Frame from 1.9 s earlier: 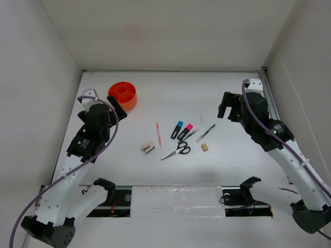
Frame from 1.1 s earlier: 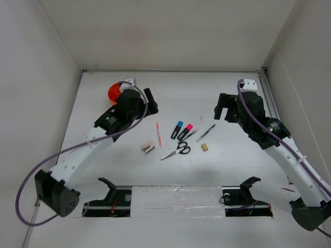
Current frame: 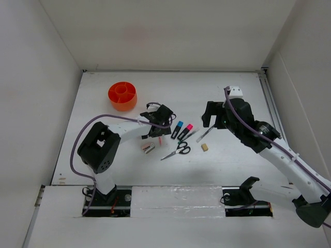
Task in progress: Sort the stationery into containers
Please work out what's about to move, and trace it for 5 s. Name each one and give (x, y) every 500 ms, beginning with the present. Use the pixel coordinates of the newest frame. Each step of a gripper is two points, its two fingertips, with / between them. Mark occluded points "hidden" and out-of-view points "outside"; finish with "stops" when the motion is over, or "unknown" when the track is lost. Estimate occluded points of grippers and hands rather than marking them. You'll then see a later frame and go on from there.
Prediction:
orange pen: (159, 134) (159, 134) (159, 134) (161, 133) (161, 136) (155, 129) (152, 125) (151, 126) (151, 126) (153, 126) (157, 128)
robot's left gripper: (149, 135)/(165, 133) (150, 137)/(164, 135) (155, 135)/(163, 134) (161, 133)/(162, 133) (164, 133)/(165, 133) (156, 126)/(157, 126) (152, 121)/(152, 121) (152, 122)/(153, 122) stops
robot's right gripper: (203, 116)/(222, 116) (203, 116)/(222, 116) (204, 118)/(223, 118) (204, 119)/(223, 118) (201, 116)/(219, 117) (196, 117)/(212, 118) (198, 117)/(209, 117) (198, 119)/(207, 118) (199, 119)/(205, 118) (201, 118)/(201, 118) (200, 117)/(200, 117)

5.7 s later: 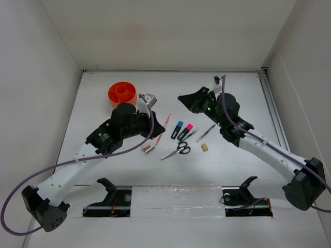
clear pen cap: (180, 96) (178, 99) (176, 102) (174, 104) (174, 104) (174, 105) (174, 106) (175, 107) (174, 108) stops
robot's right gripper: (180, 96)/(180, 96) (180, 99)/(180, 99) (175, 105)/(175, 105) (174, 105)/(174, 105) (174, 105)/(174, 105) (174, 107)/(174, 107) (174, 107)/(174, 107) (174, 108)/(174, 108) (173, 109)/(173, 109) stops

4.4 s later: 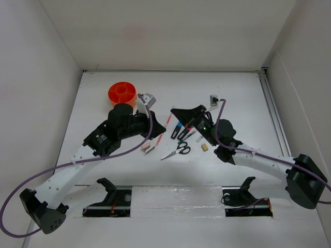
orange pen: (164, 129) (164, 129) (164, 128) (163, 128) (160, 128) (159, 130) (157, 132) (155, 133) (154, 132) hidden hidden
clear pen cap: (172, 109) (172, 109) (173, 109) (169, 109) (166, 110) (163, 112) (161, 114) (159, 115) (157, 114) hidden hidden
robot's left gripper: (165, 128)/(166, 129) (165, 128)/(165, 129) (164, 127)/(165, 127) (164, 126)/(164, 126) (161, 126)/(161, 126) (158, 127)/(158, 127) (157, 129)/(158, 129) (155, 131)/(156, 131) (154, 128)/(155, 128) (153, 119)/(153, 120) (130, 88)/(131, 88)
robot's right gripper: (172, 110)/(172, 110) (171, 110)/(171, 110) (172, 109)/(172, 109) (168, 110)/(168, 110) (164, 111)/(164, 111) (159, 114)/(159, 114) (160, 117)/(160, 117) (158, 119)/(158, 119) (155, 122)/(157, 121) (158, 129)/(164, 126) (175, 126)/(181, 123)

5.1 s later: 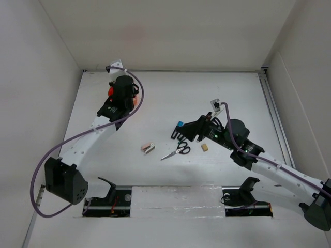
robot's left gripper: (128, 83)/(128, 83) (113, 70)/(114, 70) (115, 72)/(115, 71) (116, 80)/(116, 80) (116, 84)/(117, 84) (112, 85)/(121, 80) (101, 75)/(117, 62) (105, 95)/(125, 87) (112, 117)/(130, 112) stops
robot's right gripper: (176, 128)/(183, 125) (180, 136)/(186, 132) (180, 139)/(186, 135) (180, 141)/(187, 137) (181, 141)/(187, 136) (181, 140)/(188, 136) (180, 133)/(193, 132) (196, 121)/(211, 126) (208, 122)/(222, 131) (204, 121)/(216, 129) (207, 128)/(216, 134)

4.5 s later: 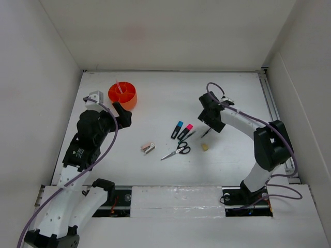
black pen: (206, 133) (206, 133) (202, 126) (197, 117) (177, 118) (153, 125) (150, 133) (145, 138) (143, 136) (140, 129) (130, 107)
robot's left gripper: (111, 116)/(130, 112) (111, 116)/(130, 112) (110, 116)/(129, 112) (119, 115)/(137, 114) (138, 118)/(152, 124) (137, 117)/(151, 124) (137, 116)/(149, 122) (140, 116)/(147, 121) (146, 119)/(146, 119) (141, 112)/(142, 112) (123, 83)/(124, 83)
robot's right gripper: (204, 121)/(216, 129) (207, 129)/(216, 134) (211, 131)/(212, 131) (210, 122)/(211, 122) (160, 112)/(161, 112) (151, 120)/(152, 120) (147, 128)/(147, 127) (142, 132)/(142, 131) (140, 130)/(140, 130) (139, 129)/(141, 124) (169, 119)/(173, 113)

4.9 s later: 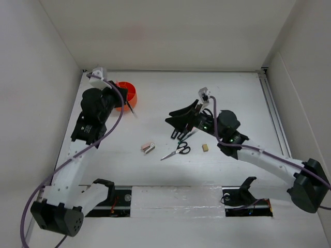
black pen: (130, 107) hidden hidden hidden hidden (120, 88) hidden (120, 88) stops
robot's left gripper: (125, 89)/(126, 89) (119, 66)/(120, 66) (112, 57)/(113, 57) (113, 66)/(114, 66) (112, 72)/(118, 71) (102, 53)/(121, 45) (104, 87)/(123, 79) (107, 111)/(126, 105) (104, 113)/(123, 107) stops
robot's right gripper: (165, 120)/(169, 114) (182, 132)/(185, 123) (181, 138)/(184, 129) (181, 138)/(184, 129) (182, 137)/(185, 128) (178, 123)/(191, 116) (194, 119)/(208, 127) (195, 118)/(204, 127) (193, 124)/(201, 133) (194, 128)/(200, 136) (196, 130)/(200, 135)

